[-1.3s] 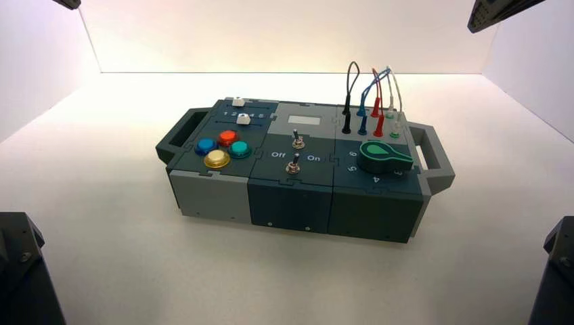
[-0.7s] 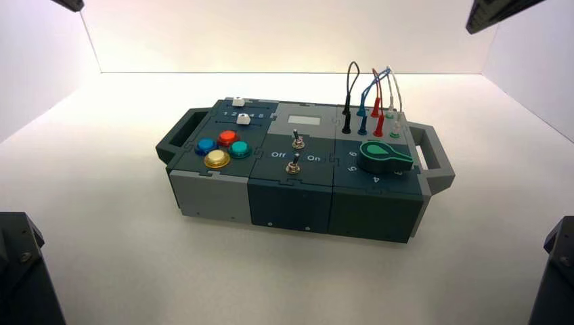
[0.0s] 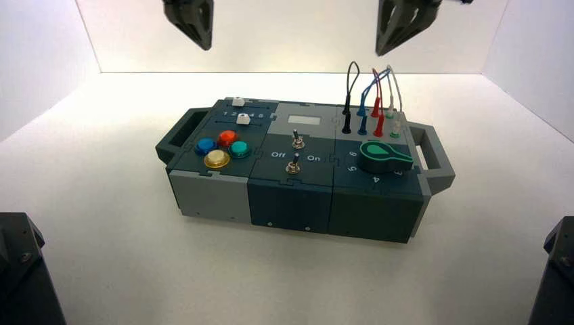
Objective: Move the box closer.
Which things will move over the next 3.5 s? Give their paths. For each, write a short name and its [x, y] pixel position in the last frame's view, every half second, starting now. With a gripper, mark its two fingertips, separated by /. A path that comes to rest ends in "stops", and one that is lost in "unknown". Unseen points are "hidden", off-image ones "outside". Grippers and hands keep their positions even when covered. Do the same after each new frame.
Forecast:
control box with buttons and wires: [303, 167] [303, 167] [303, 167] [303, 167] [301, 177] [300, 193] [300, 206] [300, 206]
robot's left gripper: [207, 43]/[207, 43] [230, 54]/[230, 54] [266, 76]/[266, 76] [261, 99]/[261, 99] [248, 117]/[248, 117] [235, 135]/[235, 135] [224, 137]/[224, 137] [233, 88]/[233, 88]
robot's right gripper: [379, 52]/[379, 52] [359, 82]/[359, 82] [375, 92]/[375, 92] [374, 114]/[375, 114] [366, 119]/[366, 119] [371, 136]/[371, 136] [365, 136]/[365, 136] [361, 106]/[361, 106]

